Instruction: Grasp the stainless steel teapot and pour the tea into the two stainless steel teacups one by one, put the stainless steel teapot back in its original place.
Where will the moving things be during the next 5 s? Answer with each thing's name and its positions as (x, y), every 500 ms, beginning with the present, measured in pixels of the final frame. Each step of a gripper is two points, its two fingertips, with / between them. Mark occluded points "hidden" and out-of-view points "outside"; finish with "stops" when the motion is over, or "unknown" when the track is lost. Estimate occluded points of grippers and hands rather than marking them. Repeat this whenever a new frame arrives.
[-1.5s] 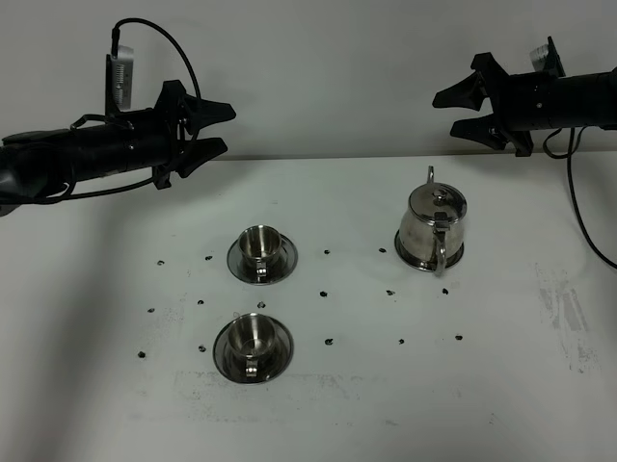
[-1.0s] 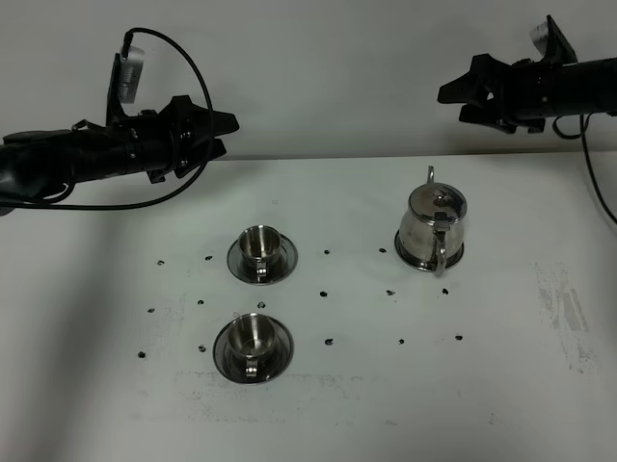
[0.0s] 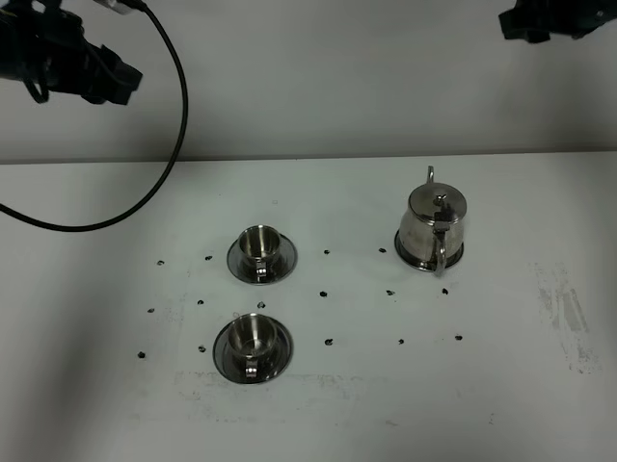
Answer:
right gripper: (505, 27)/(529, 37) outside outside outside (565, 208)/(578, 196) (553, 227)/(569, 214) (514, 243)/(533, 228) (480, 251)/(502, 236) (468, 264)/(492, 248) (455, 189)/(482, 178) (442, 195)/(469, 182)

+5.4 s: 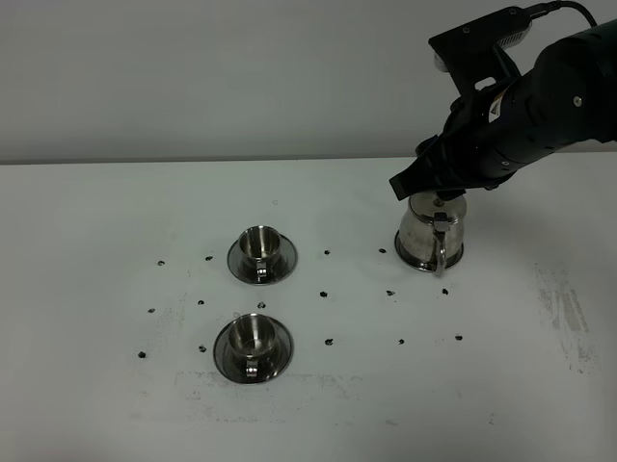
right gripper: (443, 198)/(470, 185) (447, 202)/(474, 188) (450, 205)/(475, 191) (441, 202)/(467, 188) (428, 206)/(456, 193) (439, 200)/(470, 189) (449, 192)/(484, 186) (435, 200)/(472, 196) (424, 213)/(462, 211) (428, 227)/(465, 224) (425, 241)/(461, 238)

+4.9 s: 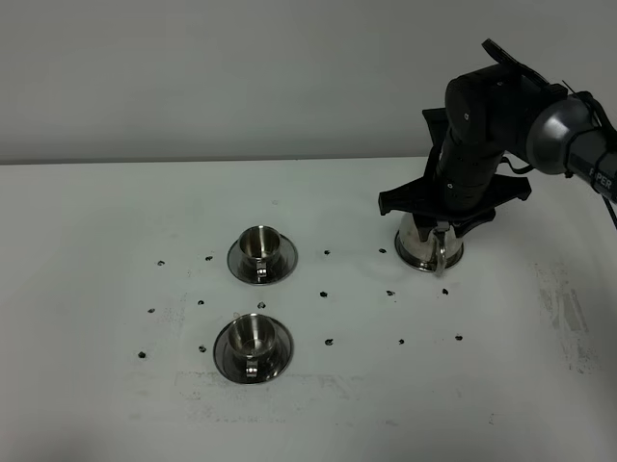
stainless steel teapot: (433, 224) (433, 224) (433, 219) (432, 218) (430, 184) (364, 197) (330, 278) (338, 320) (341, 318) (340, 310) (337, 304)
right gripper: (422, 239)/(459, 236) (432, 248)/(468, 244) (439, 247)/(456, 245) (445, 246)/(456, 243) (446, 219)/(456, 214) (398, 237)/(407, 231) (377, 307)/(383, 299) (387, 330)/(390, 321) (391, 319)/(392, 309) (389, 307)/(389, 297) (386, 296)/(385, 287)

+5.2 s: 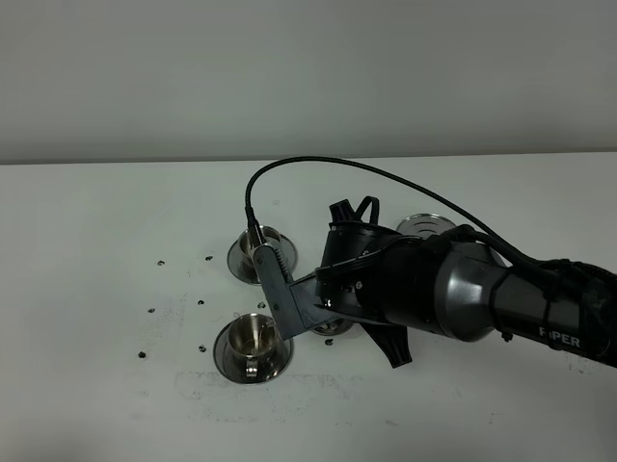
stainless steel teapot: (336, 301) (337, 295) (335, 294) (335, 293) (335, 292) (335, 289) (335, 289) (335, 289) (334, 294) (333, 300) (333, 299)
right gripper: (385, 293)/(384, 283) (385, 285)/(384, 276) (384, 283)/(383, 273) (383, 282)/(382, 272) (383, 280)/(382, 271) (383, 278)/(382, 268) (383, 277)/(382, 268) (383, 277)/(382, 268) (382, 283)/(381, 274) (382, 291)/(381, 281) (381, 309)/(383, 301)

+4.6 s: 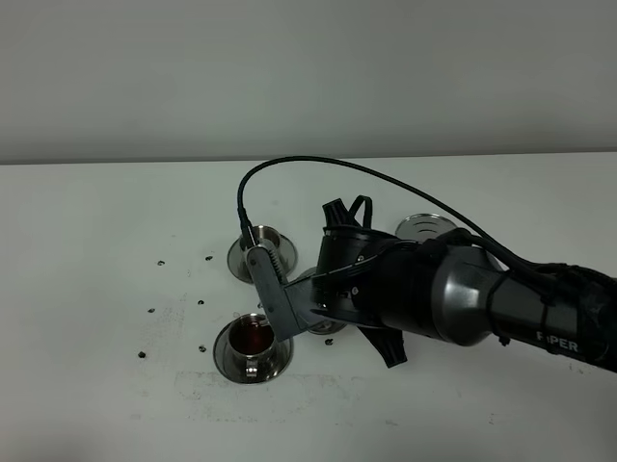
stainless steel teapot: (333, 301) (333, 299) (334, 296) (333, 315) (334, 329) (335, 331) (337, 316) (332, 236) (326, 224) (328, 228) (327, 219)
right gripper: (382, 293)/(381, 283) (381, 314)/(384, 305) (380, 335)/(387, 328) (378, 360)/(385, 353) (377, 372)/(384, 365) (377, 374)/(385, 367) (379, 354)/(387, 347) (377, 262)/(383, 255) (371, 242)/(375, 234) (373, 231)/(374, 223) (373, 219)/(373, 211)

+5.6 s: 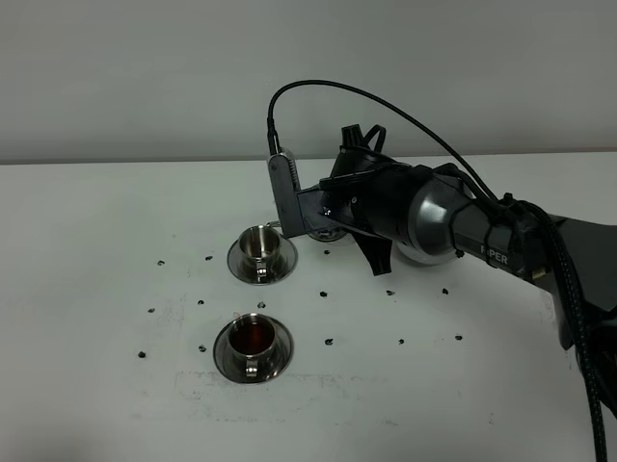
stainless steel teapot: (334, 213) (331, 213) (330, 213) (329, 209) (328, 206) (326, 204) (322, 201) (323, 199) stops
right gripper: (378, 210)/(378, 201) (375, 208)/(375, 200) (374, 208)/(373, 199) (373, 203)/(371, 194) (371, 199)/(369, 190) (368, 196)/(366, 187) (364, 192)/(362, 184) (364, 189)/(362, 180) stops

